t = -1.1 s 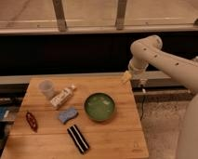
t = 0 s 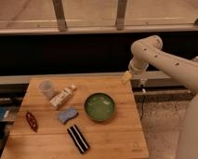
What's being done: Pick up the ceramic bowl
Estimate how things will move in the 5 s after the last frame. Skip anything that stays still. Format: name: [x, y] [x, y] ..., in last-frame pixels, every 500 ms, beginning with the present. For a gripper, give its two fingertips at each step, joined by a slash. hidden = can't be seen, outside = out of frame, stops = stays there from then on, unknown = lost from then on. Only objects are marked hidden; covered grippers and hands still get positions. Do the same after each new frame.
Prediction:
robot's right gripper: [124, 83]/[139, 74] [124, 83]/[139, 74] [124, 83]/[139, 74] [124, 83]/[139, 74] [124, 83]/[139, 74] [116, 90]/[131, 80] [104, 97]/[117, 86] [99, 102]/[110, 91] [102, 103]/[111, 93] [107, 100]/[109, 98] [108, 98]/[109, 97]

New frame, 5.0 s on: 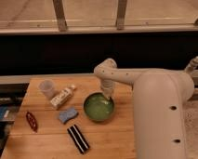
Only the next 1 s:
green ceramic bowl: [99, 107] [100, 98] [101, 89]
robot's right gripper: [108, 98]/[109, 97] [108, 86]/[109, 85] [108, 80]/[109, 79]

